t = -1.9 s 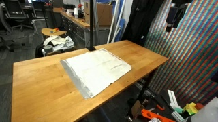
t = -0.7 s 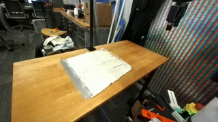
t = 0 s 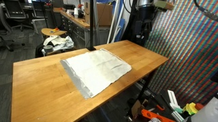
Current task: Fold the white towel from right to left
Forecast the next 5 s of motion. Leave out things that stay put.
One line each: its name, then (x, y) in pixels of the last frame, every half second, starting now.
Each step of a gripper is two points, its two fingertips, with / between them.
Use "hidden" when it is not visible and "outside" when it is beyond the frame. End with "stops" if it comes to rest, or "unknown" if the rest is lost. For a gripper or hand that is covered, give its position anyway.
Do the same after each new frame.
gripper: (146, 40)/(140, 42) (136, 51)/(129, 52) (133, 56)/(126, 56) (131, 59)/(124, 60) (131, 62)/(123, 62) (131, 65)/(124, 65) (130, 65)/(123, 65) (130, 66)/(123, 65) (127, 68)/(124, 68) (126, 67)/(125, 67) (126, 64)/(125, 65)

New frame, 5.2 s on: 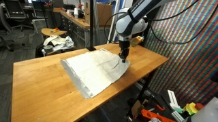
white towel: (97, 69) (96, 71) (94, 72) (92, 73) (90, 74) stops
gripper: (124, 62)/(124, 62) (119, 62)/(118, 63) (112, 67)/(111, 68) (106, 71)/(106, 72) (102, 76)/(101, 77) (96, 77)/(95, 79) (88, 77)/(87, 79) (91, 73)/(87, 81) (92, 65)/(85, 79) (103, 48)/(94, 54) (105, 50)/(96, 54)

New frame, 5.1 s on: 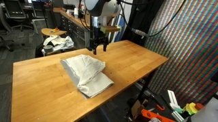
gripper: (105, 51)/(96, 54) (106, 55)/(97, 57) (107, 58)/(99, 59) (107, 61)/(98, 61) (106, 62)/(98, 63) (104, 64)/(100, 64) (102, 62)/(101, 62) (98, 52)/(97, 52) (92, 50)/(90, 50) (87, 57)/(86, 58) (78, 62)/(77, 64)

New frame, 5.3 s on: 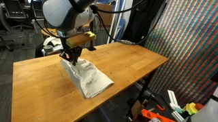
gripper: (76, 64)/(74, 65) (80, 68)/(75, 71) (95, 57)/(87, 63) (103, 55)/(96, 60) (92, 55)/(84, 63) (82, 55)/(71, 65) (82, 55)/(71, 65) (76, 59)/(63, 69) (72, 66)/(61, 76) (77, 69)/(68, 79) (81, 69)/(75, 80)

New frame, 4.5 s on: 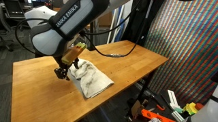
white towel: (89, 76) (89, 76) (88, 76) (87, 76) (87, 75) (85, 76) (84, 77) (83, 77) stops
gripper: (77, 69)/(69, 79) (81, 69)/(75, 80) (80, 74)/(78, 78) (73, 72)/(72, 74) (62, 68)/(60, 69) (57, 63)/(55, 64) (61, 57)/(59, 57) (62, 58)/(55, 57) (66, 52)/(53, 53) (76, 53)/(65, 55) (81, 57)/(70, 59)

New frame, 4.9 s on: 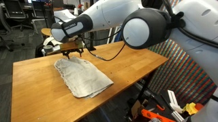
gripper: (81, 56)/(70, 58) (80, 58)/(73, 60) (80, 58)/(78, 58) (80, 57)/(78, 57) (81, 52)/(72, 50) (77, 49)/(66, 48) (73, 55)/(60, 57) (74, 60)/(62, 65) (76, 60)/(64, 65) (93, 56)/(83, 61) (89, 53)/(79, 54)

